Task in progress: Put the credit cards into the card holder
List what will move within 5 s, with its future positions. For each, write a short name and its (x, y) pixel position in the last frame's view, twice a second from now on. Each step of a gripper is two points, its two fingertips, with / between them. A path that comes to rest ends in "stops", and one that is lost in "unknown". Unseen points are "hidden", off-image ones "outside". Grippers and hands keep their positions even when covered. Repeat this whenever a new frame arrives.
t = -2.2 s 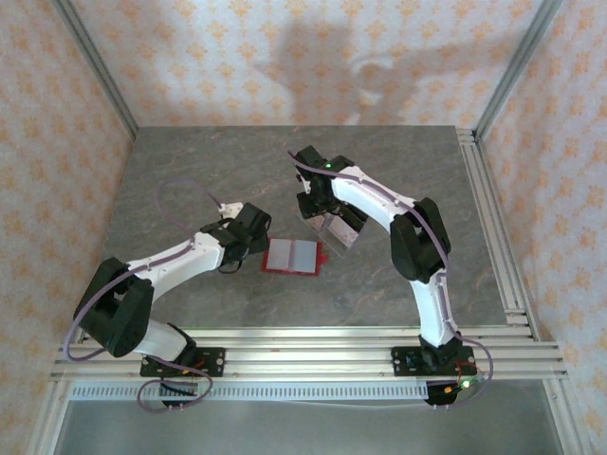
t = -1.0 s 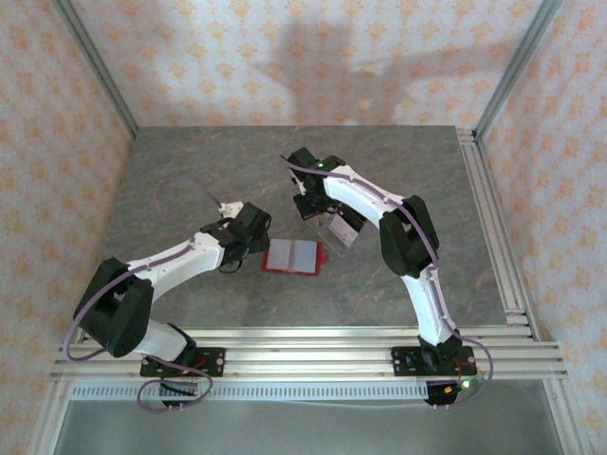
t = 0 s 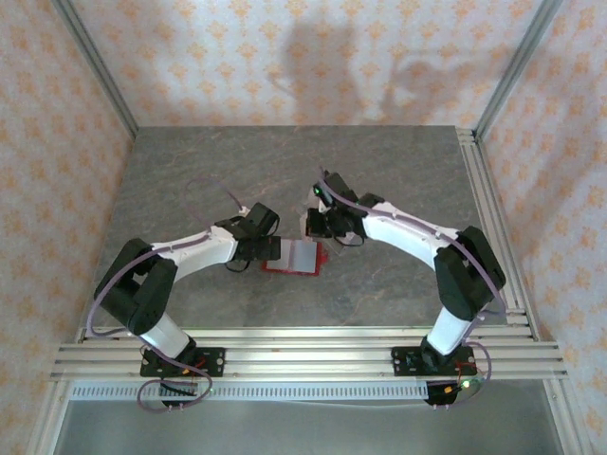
pale pink credit card: (306, 225) (301, 243) (299, 246) (297, 245) (298, 251) (297, 251) (296, 251) (295, 251) (294, 253) stops
robot's right gripper: (309, 229)/(309, 229) (302, 247)/(302, 247) (303, 248)/(303, 248) (301, 246)/(301, 246) (302, 254)/(302, 254) (301, 253)/(301, 253) (300, 254)/(300, 254) (299, 254)/(299, 254) (298, 254)/(298, 254) (299, 257)/(299, 257) (300, 259)/(300, 259)

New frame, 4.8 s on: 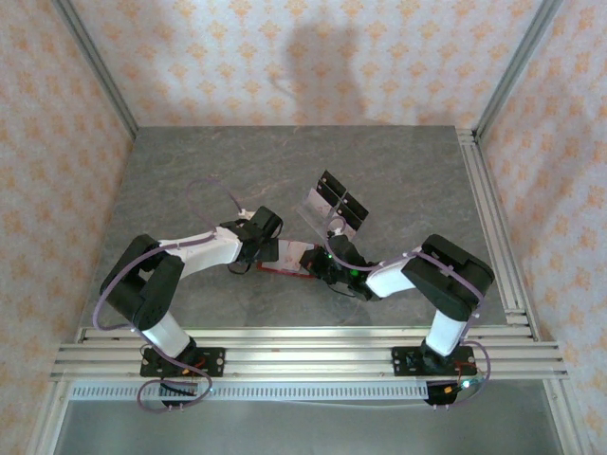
pale pink credit card: (298, 256) (296, 256) (294, 255) (293, 255) (294, 256) (297, 255) (294, 254) (294, 254) (291, 255) (287, 256) (285, 255)
robot's left gripper: (236, 250)/(267, 250) (236, 250)/(267, 250) (236, 250)/(267, 250) (230, 252)/(263, 252) (221, 250)/(254, 249) (222, 253)/(255, 252) (226, 253)/(258, 252) stops
robot's right gripper: (301, 259)/(301, 259) (298, 260)/(298, 260) (294, 259)/(294, 259) (286, 255)/(289, 257) (286, 254)/(296, 259) (295, 249)/(306, 253) (302, 243)/(302, 243) (306, 248)/(306, 248) (304, 247)/(304, 247) (296, 247)/(296, 247) (293, 246)/(293, 246)

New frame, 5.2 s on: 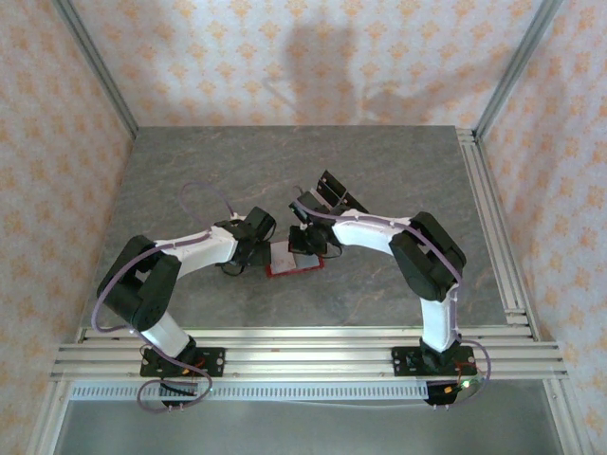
robot's right gripper: (295, 249)/(295, 249) (295, 252)/(295, 252) (288, 258)/(288, 258) (298, 265)/(298, 265) (308, 259)/(308, 259) (302, 257)/(302, 257) (300, 261)/(300, 261) (295, 261)/(295, 261) (290, 257)/(291, 257) (310, 267)/(321, 270) (316, 271)/(326, 274)

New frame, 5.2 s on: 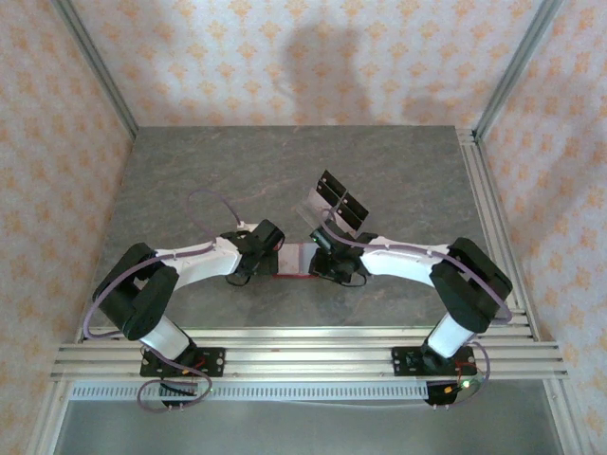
robot's left gripper: (234, 263)/(267, 262) (234, 263)/(267, 262) (230, 262)/(263, 261) (225, 254)/(259, 250) (218, 249)/(253, 242) (220, 248)/(254, 243) (237, 243)/(270, 240) stops
robot's right gripper: (315, 270)/(325, 273) (318, 270)/(324, 271) (319, 268)/(319, 268) (296, 250)/(296, 250) (272, 253)/(281, 255) (280, 244)/(290, 247) (313, 226)/(324, 227) (334, 221)/(345, 219) (337, 226)/(345, 224) (337, 226)/(345, 224) (339, 221)/(347, 218)

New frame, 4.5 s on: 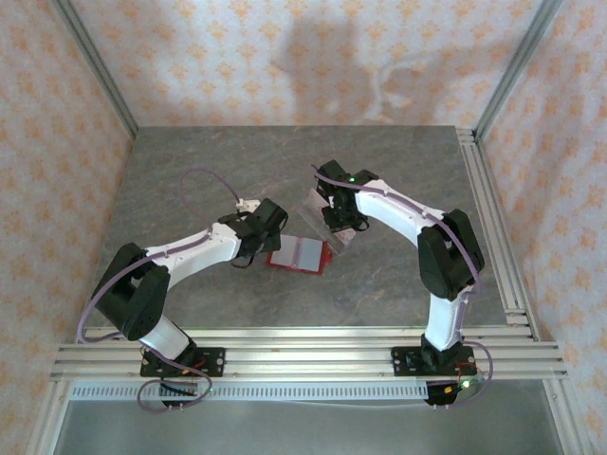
pale pink credit card: (342, 230) (342, 230) (340, 230) (338, 231) (337, 231) (332, 229) (325, 226) (321, 228) (319, 236) (315, 243) (306, 245)
robot's left gripper: (234, 239)/(268, 237) (234, 240)/(268, 237) (234, 240)/(268, 237) (234, 240)/(268, 237) (234, 240)/(268, 237) (233, 239)/(267, 237) (225, 246)/(259, 245) (229, 257)/(262, 257) (234, 266)/(268, 265) (239, 252)/(273, 252) (240, 252)/(273, 254)
robot's right gripper: (337, 226)/(345, 224) (339, 221)/(347, 218) (342, 223)/(345, 222) (341, 223)/(343, 223) (338, 225)/(338, 225) (337, 219)/(337, 219) (328, 212)/(328, 212) (326, 226)/(326, 226) (327, 232)/(327, 232) (322, 240)/(322, 240) (312, 243)/(312, 243)

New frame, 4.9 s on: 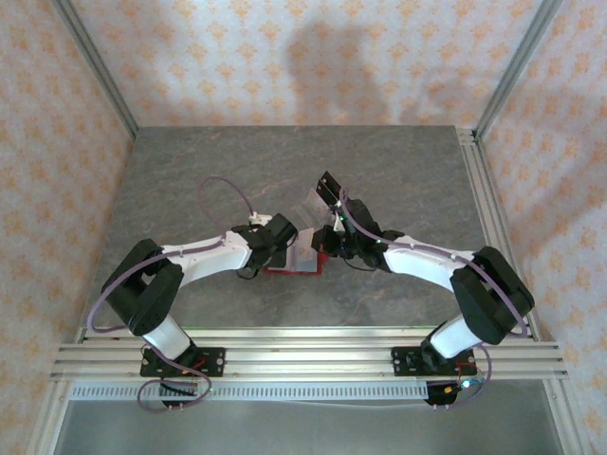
pale pink credit card: (306, 245) (303, 246) (300, 248) (297, 249) (297, 253) (296, 254) (293, 255) (289, 254) (286, 254) stops
robot's left gripper: (241, 251)/(274, 253) (235, 254)/(269, 256) (235, 254)/(268, 256) (235, 254)/(268, 256) (235, 254)/(268, 256) (235, 254)/(268, 256) (235, 254)/(268, 256) (235, 255)/(268, 256) (232, 255)/(265, 255) (215, 245)/(249, 241) (215, 252)/(248, 249)
robot's right gripper: (312, 242)/(312, 242) (307, 244)/(307, 244) (305, 244)/(305, 244) (302, 247)/(302, 247) (304, 252)/(304, 252) (303, 255)/(303, 255) (301, 256)/(301, 256) (295, 253)/(295, 253) (289, 250)/(294, 253) (296, 241)/(298, 242) (299, 251)/(299, 251)

